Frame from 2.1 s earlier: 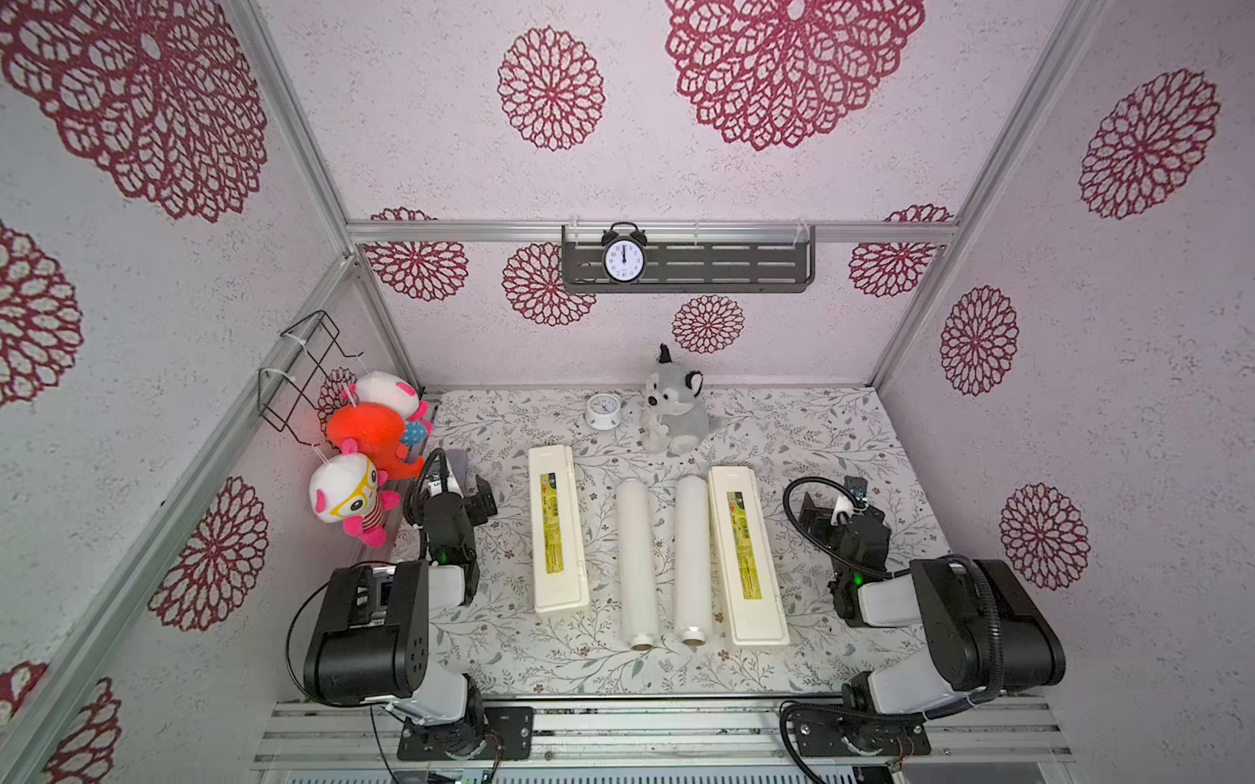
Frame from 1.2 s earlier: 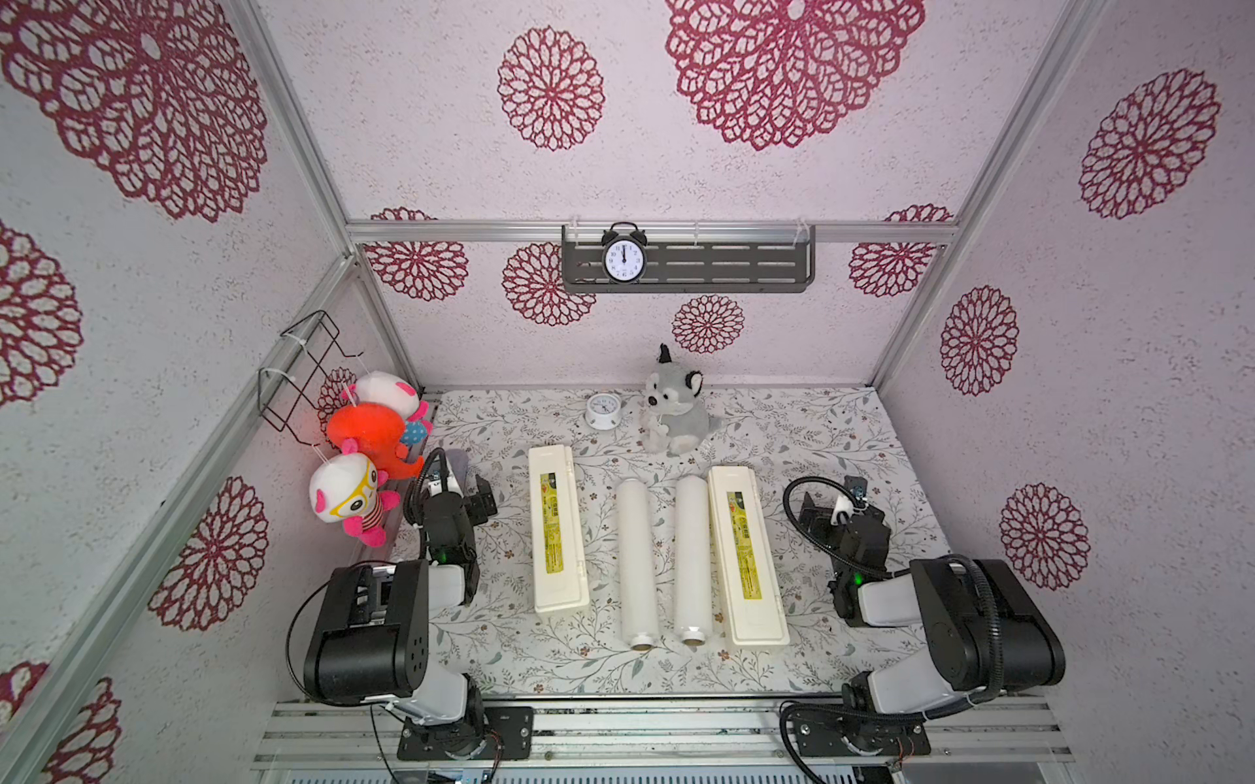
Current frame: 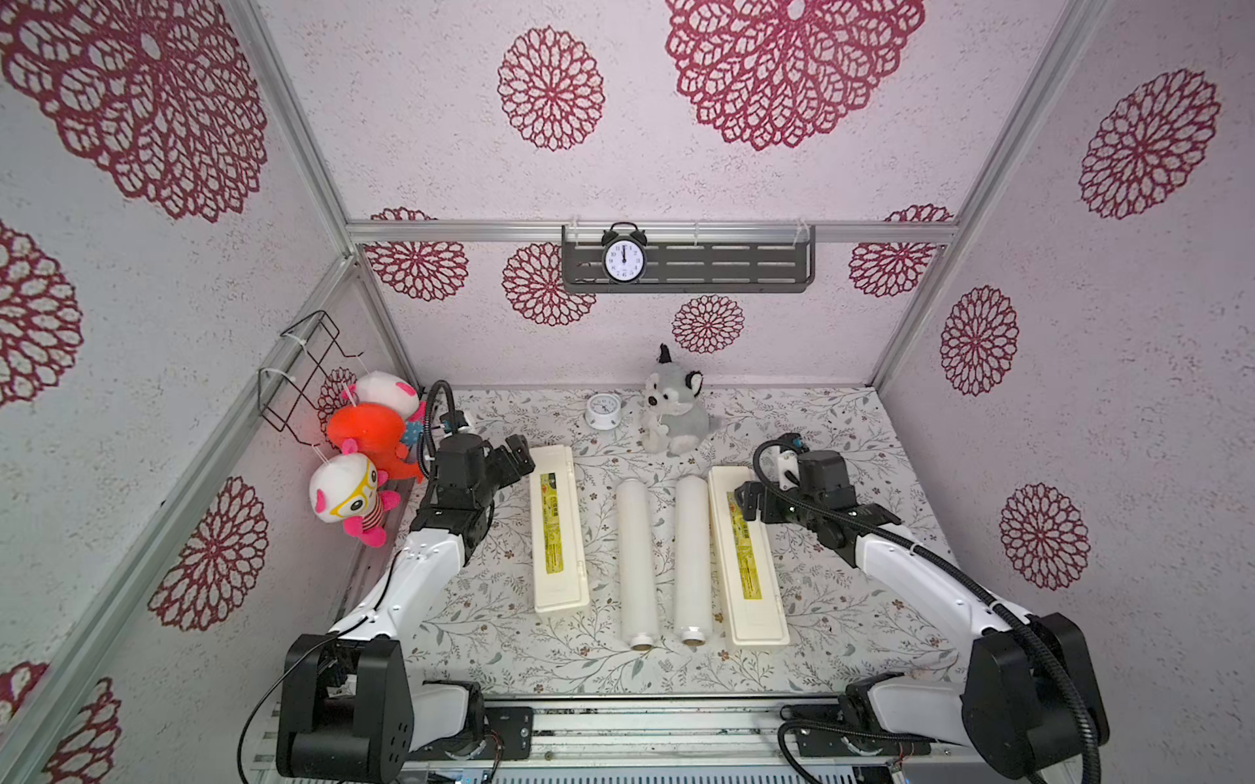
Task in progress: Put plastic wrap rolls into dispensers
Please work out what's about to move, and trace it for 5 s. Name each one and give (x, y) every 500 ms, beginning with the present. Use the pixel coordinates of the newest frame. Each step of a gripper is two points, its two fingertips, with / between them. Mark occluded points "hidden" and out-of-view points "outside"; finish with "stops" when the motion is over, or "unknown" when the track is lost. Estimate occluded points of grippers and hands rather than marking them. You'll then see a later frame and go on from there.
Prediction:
cream dispenser lid with yellow label: (747, 553) (748, 554) (750, 555) (751, 557) (772, 542) (786, 530) (777, 523) (771, 519) (765, 515) (751, 517) (743, 523)
cream dispenser base tray: (745, 555) (747, 555) (748, 556) (749, 557) (757, 542) (761, 530) (751, 525) (743, 521) (735, 517) (722, 517) (706, 521)
robot's left gripper: (479, 459)/(522, 439) (501, 463)/(543, 444) (507, 468)/(548, 449) (515, 470)/(556, 452) (598, 448)/(638, 442) (686, 455)/(707, 457) (711, 453)/(722, 456) (716, 439)/(725, 443) (718, 433)/(719, 437) stops
robot's right gripper: (737, 494)/(781, 493) (724, 515)/(770, 513) (714, 521)/(760, 519) (715, 526)/(759, 524) (742, 519)/(780, 526) (749, 485)/(772, 491) (747, 478)/(759, 484) (739, 474)/(746, 478) (736, 474)/(738, 476) (723, 476)/(731, 481) (714, 483)/(722, 486)

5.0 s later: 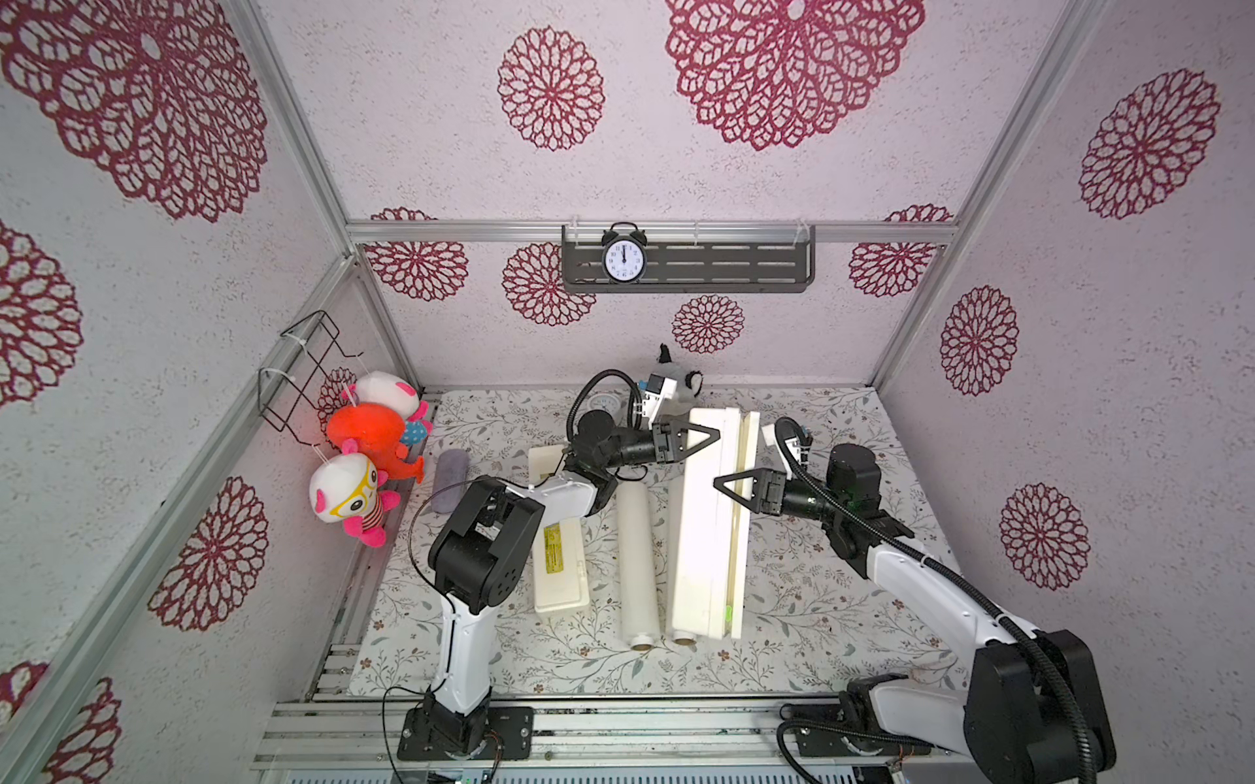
cream dispenser lid with yellow label: (743, 523) (751, 521) (763, 502) (802, 533) (813, 545) (816, 552) stops
cream dispenser base tray: (706, 521) (704, 521) (688, 498) (688, 496) (690, 494) (692, 493) (699, 492) (708, 500) (708, 500) (714, 501) (743, 506)
robot's left gripper: (715, 436)/(719, 434) (705, 437)/(708, 432) (677, 424)/(682, 416) (675, 418)/(681, 412) (675, 425)/(683, 417) (673, 427)/(683, 418) (683, 425)/(696, 413) (692, 430)/(706, 418) (693, 429)/(706, 417) (690, 425)/(698, 413) (672, 425)/(681, 412)
robot's right gripper: (714, 483)/(722, 486) (727, 479)/(730, 484) (749, 460)/(766, 468) (783, 493)/(823, 500) (790, 525)/(835, 530) (798, 492)/(844, 501) (752, 462)/(776, 467) (702, 478)/(710, 481) (690, 481)/(691, 481) (697, 478)/(697, 479) (727, 473)/(728, 474)

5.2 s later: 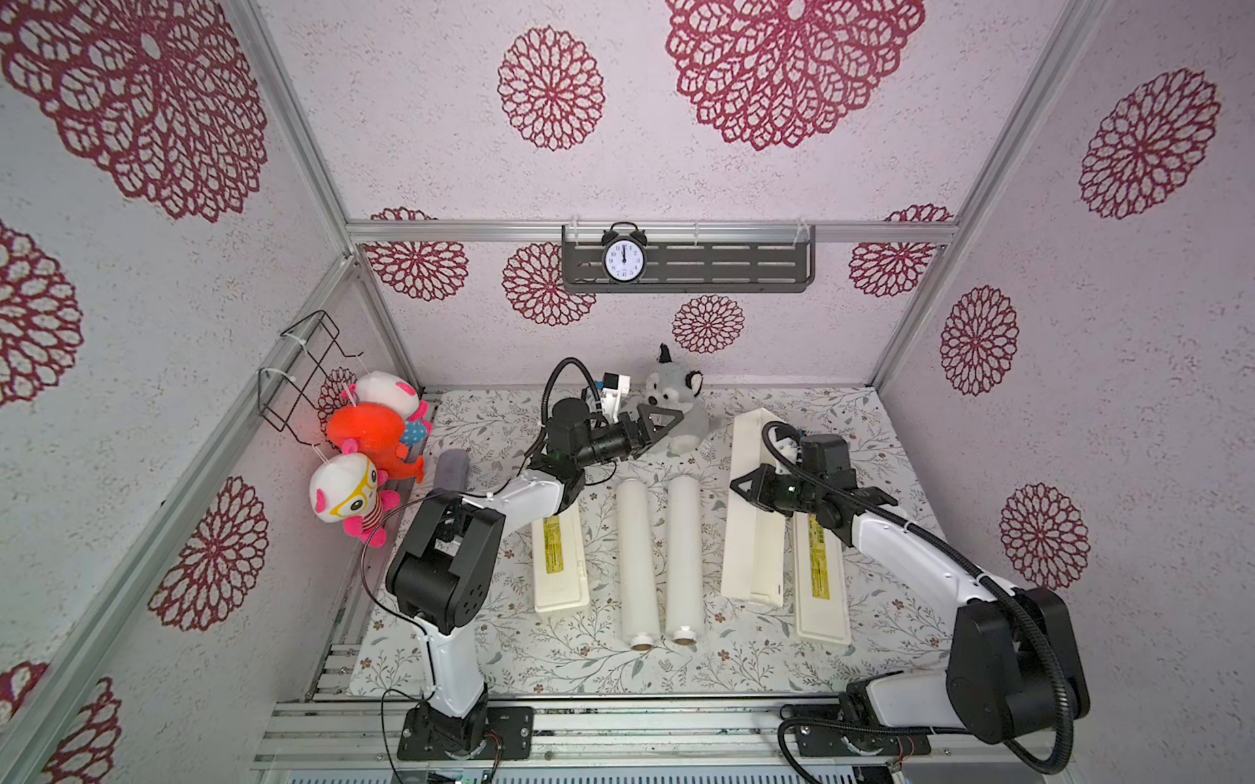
cream dispenser base tray: (755, 508) (751, 524) (747, 537) (747, 537) (747, 537) (747, 537) (747, 537) (748, 539) (749, 541) (754, 550) (760, 560)
white plastic wrap roll: (684, 559) (684, 559) (684, 559) (684, 559) (684, 559) (677, 555) (682, 531) (709, 524) (736, 517) (747, 525) (754, 537)
white plastic wrap roll: (637, 563) (637, 563) (636, 563) (629, 563) (622, 563) (602, 564) stops
robot's left gripper: (666, 429)/(681, 415) (655, 459)/(683, 445) (647, 479)/(680, 464) (659, 516)/(705, 513) (658, 547)/(705, 550) (662, 548)/(697, 552) (667, 530)/(702, 528) (707, 482)/(742, 471) (724, 514)/(758, 503) (728, 520)/(762, 511) (737, 531)/(774, 525)
robot's right gripper: (731, 486)/(732, 486) (722, 524)/(723, 524) (715, 508)/(732, 509) (759, 510)/(779, 514) (779, 515)/(802, 521) (781, 521)/(804, 526) (777, 527)/(799, 533) (785, 527)/(807, 534) stops

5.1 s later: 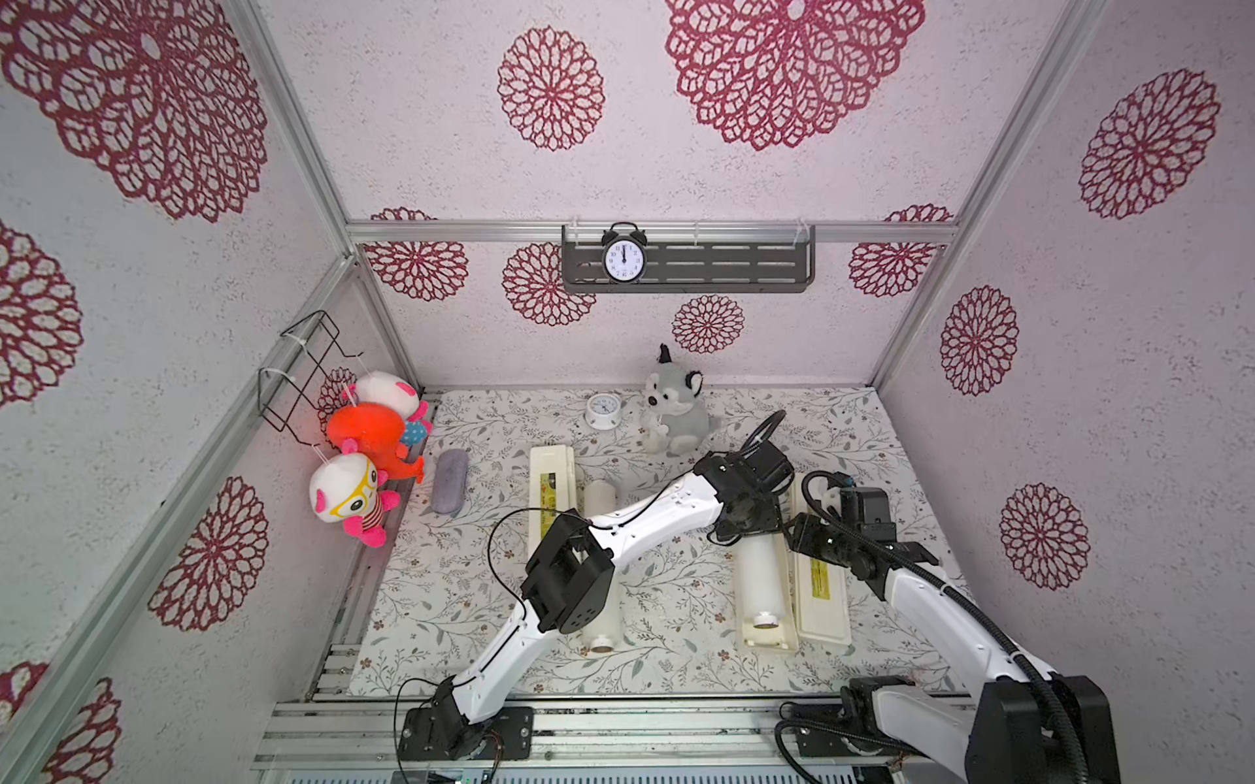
cream dispenser base tray: (761, 563) (757, 557) (742, 551) stops
white plastic wrap roll: (755, 539) (742, 524) (709, 526) (724, 510) (733, 537) stops
robot's left gripper: (738, 528)/(774, 522) (721, 511)/(758, 502) (686, 519)/(721, 508) (709, 502)/(745, 492) (721, 526)/(758, 525) (719, 530)/(756, 529) (718, 537)/(754, 538) (719, 529)/(765, 526) (708, 501)/(755, 494) (673, 496)/(711, 483) (662, 490)/(697, 474)
robot's right gripper: (783, 529)/(803, 536) (773, 541)/(785, 545) (756, 533)/(762, 535) (751, 513)/(766, 519) (786, 520)/(802, 527) (788, 527)/(804, 534) (790, 529)/(806, 536) (791, 525)/(815, 535) (793, 536)/(830, 550) (799, 534)/(848, 550) (792, 545)/(840, 559)

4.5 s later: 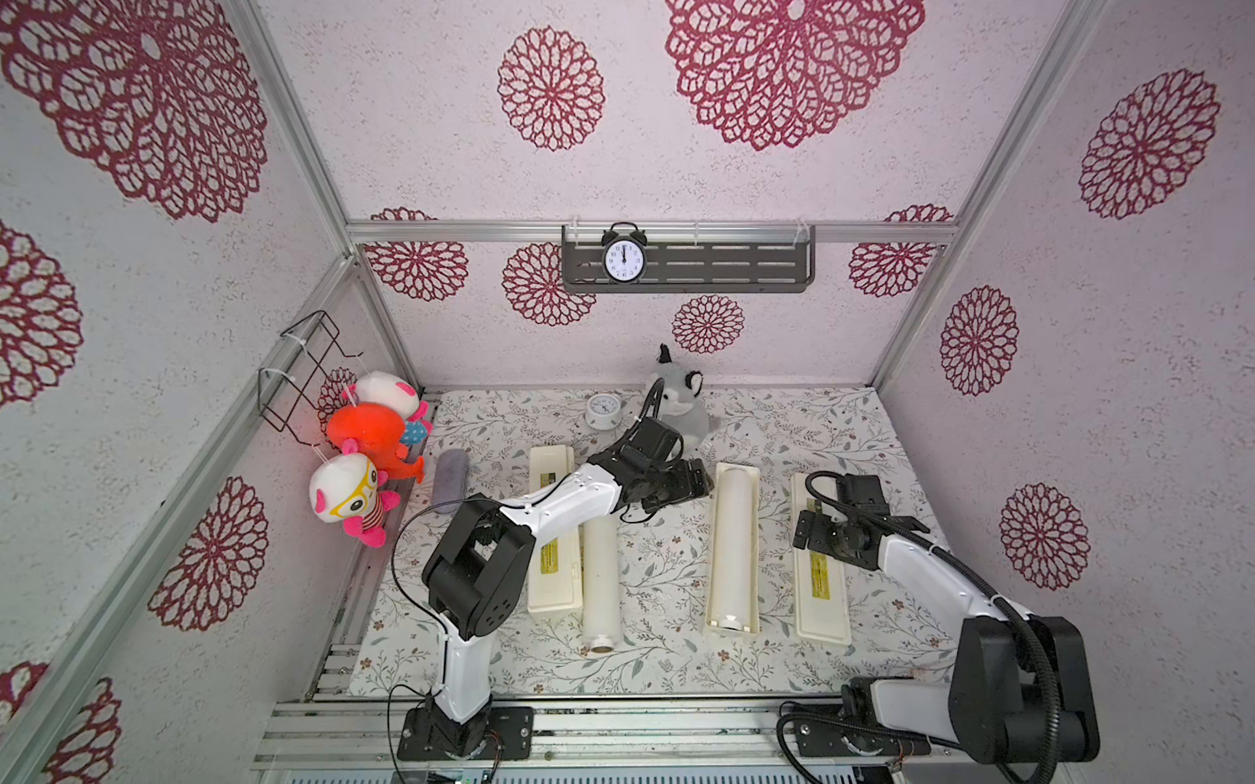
cream dispenser lid with yellow label: (818, 555) (818, 555) (810, 551) (780, 523) (748, 535) (740, 537) stops
robot's left gripper: (673, 496)/(711, 483) (662, 490)/(697, 474) (663, 495)/(697, 479) (662, 495)/(694, 478) (675, 483)/(704, 463) (700, 497)/(727, 479) (710, 508)/(734, 493) (710, 508)/(732, 495) (706, 516)/(728, 503) (705, 541)/(728, 530) (701, 550)/(726, 540)
robot's right gripper: (799, 534)/(848, 550) (792, 545)/(840, 559) (786, 540)/(830, 551) (754, 513)/(796, 523) (723, 524)/(763, 538) (717, 523)/(759, 536) (715, 524)/(760, 537) (719, 525)/(767, 539) (740, 541)/(782, 557) (734, 550)/(763, 566) (730, 552)/(758, 569)

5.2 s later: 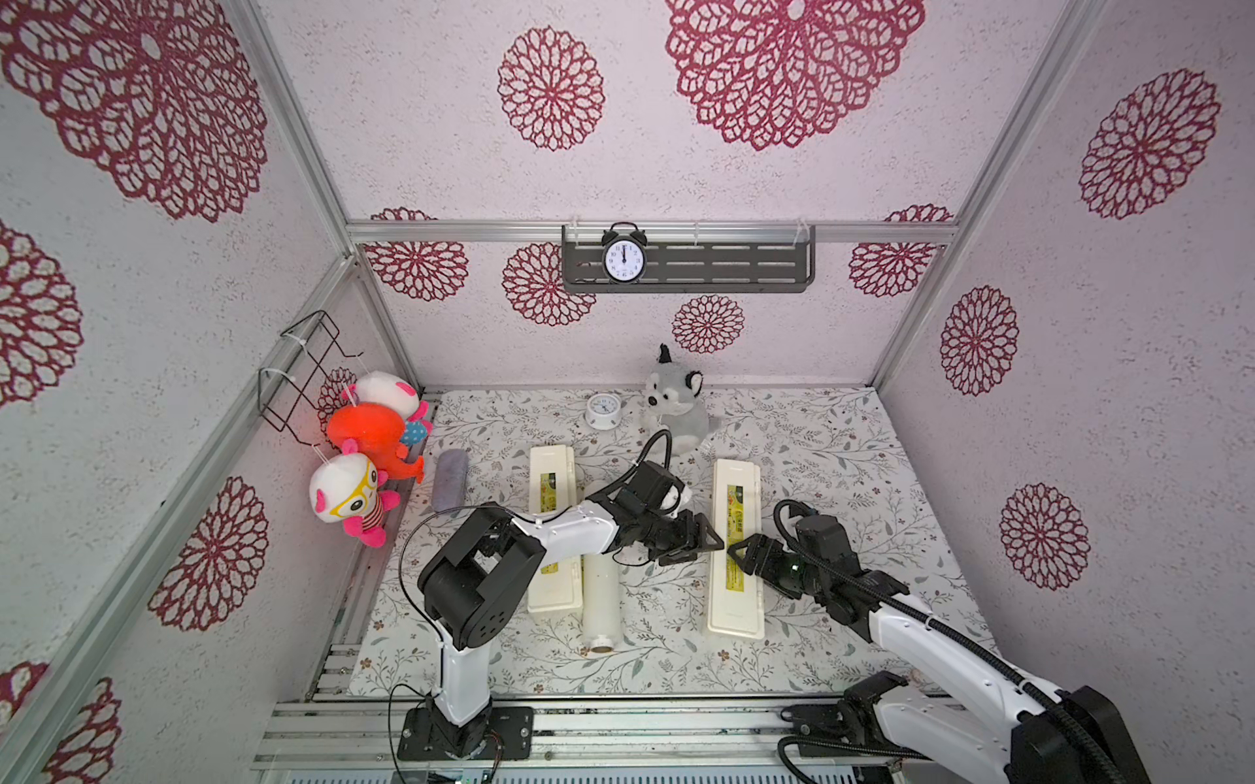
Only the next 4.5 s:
robot's left gripper: (697, 558)/(723, 548) (690, 573)/(722, 561) (698, 601)/(734, 597) (703, 596)/(733, 591) (701, 585)/(730, 578) (704, 582)/(731, 575) (700, 576)/(727, 568) (699, 575)/(726, 566) (699, 572)/(729, 563) (701, 570)/(733, 557)
robot's right gripper: (729, 552)/(755, 569) (732, 545)/(757, 563) (732, 538)/(757, 556) (731, 539)/(759, 558) (742, 554)/(775, 574) (736, 602)/(776, 612) (712, 608)/(752, 610) (717, 632)/(762, 627) (721, 630)/(758, 626) (721, 612)/(754, 607)

